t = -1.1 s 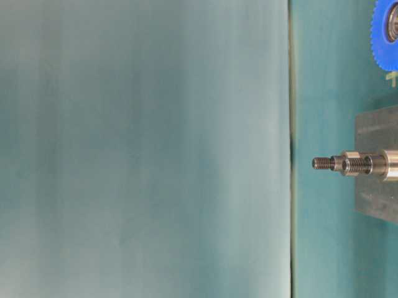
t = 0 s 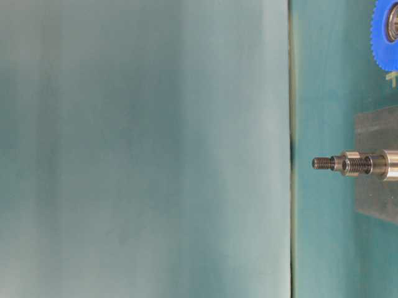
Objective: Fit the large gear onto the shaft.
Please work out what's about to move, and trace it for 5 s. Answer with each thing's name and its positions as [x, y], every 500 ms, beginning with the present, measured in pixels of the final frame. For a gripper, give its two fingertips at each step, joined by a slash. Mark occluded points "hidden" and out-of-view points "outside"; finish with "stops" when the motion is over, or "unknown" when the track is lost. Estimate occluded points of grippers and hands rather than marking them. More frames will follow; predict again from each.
large blue gear: [397, 24] [397, 24] [397, 24] [397, 24] [397, 24] [397, 24] [371, 46] [308, 99] [304, 148] [308, 159] [310, 162]
robot's left gripper: outside outside outside outside outside [236, 297]/outside [233, 294]/[234, 295] [227, 291]/[227, 292] [232, 294]/[233, 295] [234, 295]/[234, 296] [236, 297]/[236, 297]
robot's right gripper: outside [336, 10]/[335, 10] [388, 40]/[356, 43] [394, 29]/[362, 33] outside/[373, 29] outside/[380, 31] [388, 35]/[369, 36] [295, 102]/[285, 97] [292, 157]/[282, 149] [297, 169]/[287, 160] [298, 169]/[288, 160]

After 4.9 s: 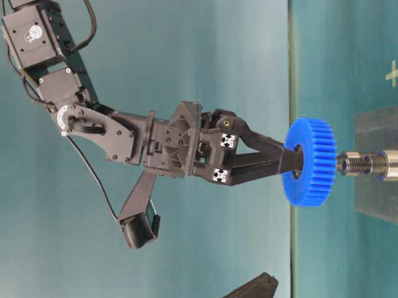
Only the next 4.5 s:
large blue gear: [309, 162] [312, 163] [332, 163] stops
robot's right gripper: [298, 169]/[288, 161] [301, 170]/[291, 161] [306, 170]/[293, 158] [295, 185]/[284, 173] [309, 185]/[297, 173] [299, 167]/[287, 158] [323, 136]/[308, 131] [253, 125]/[246, 121] [241, 41]/[235, 46] [221, 18]/[217, 27]

